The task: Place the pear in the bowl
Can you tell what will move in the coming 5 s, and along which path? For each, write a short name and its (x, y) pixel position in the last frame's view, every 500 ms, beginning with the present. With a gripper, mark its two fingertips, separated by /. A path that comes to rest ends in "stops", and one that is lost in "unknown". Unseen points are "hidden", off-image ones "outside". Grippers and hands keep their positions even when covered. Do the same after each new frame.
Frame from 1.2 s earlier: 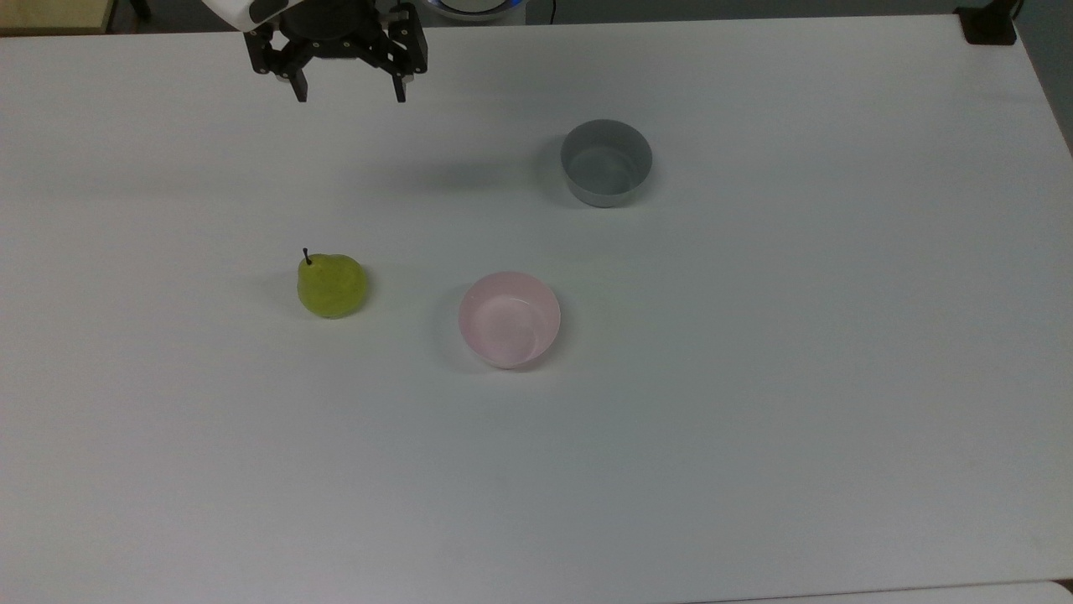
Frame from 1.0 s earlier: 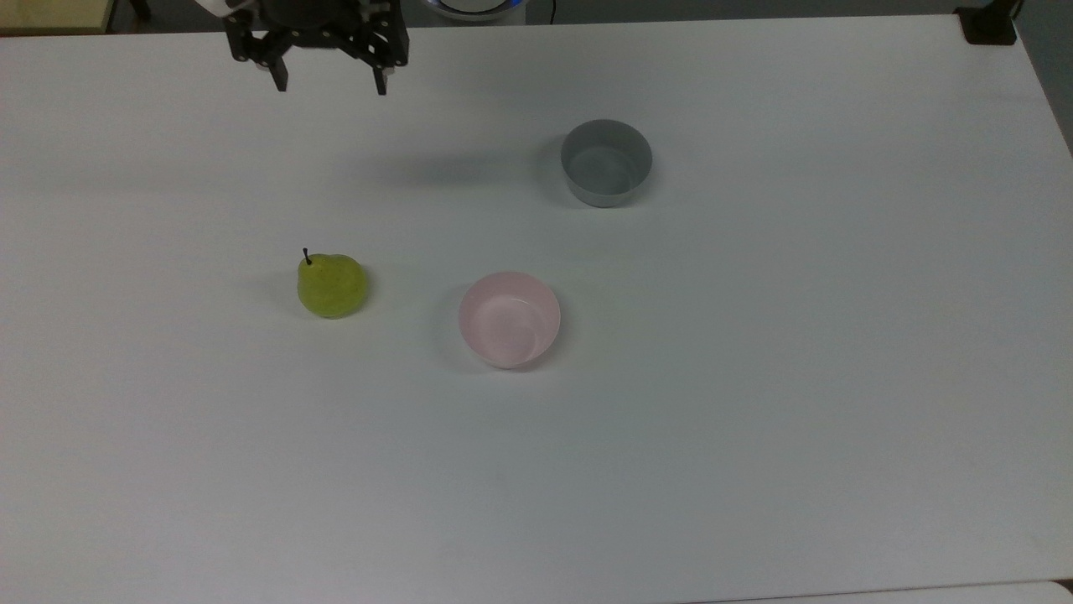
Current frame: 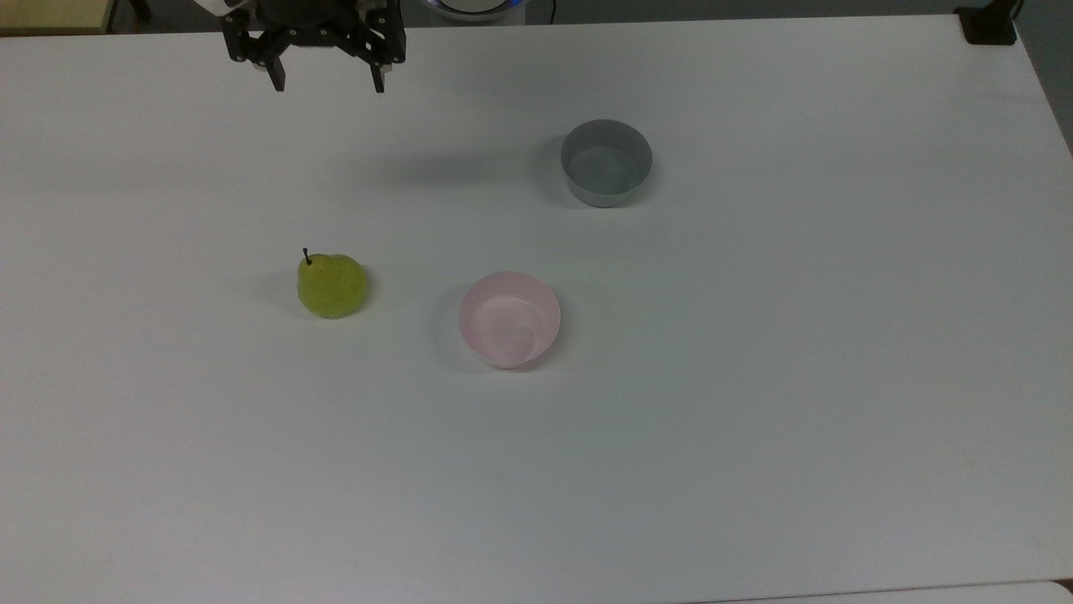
green pear: (332, 285) (332, 285) (332, 285) (332, 286) (321, 278) (309, 254) (369, 247) (485, 282) (510, 317) (510, 331) (510, 331)
gripper: (287, 86)/(376, 88) (272, 138)/(358, 142) (282, 233)/(361, 236) (291, 277)/(366, 280) (301, 285)/(363, 285) (256, 234)/(326, 239) (341, 241)/(411, 242) (454, 277)/(520, 279) (487, 313)/(548, 313) (475, 314)/(551, 316) (425, 247)/(512, 255)

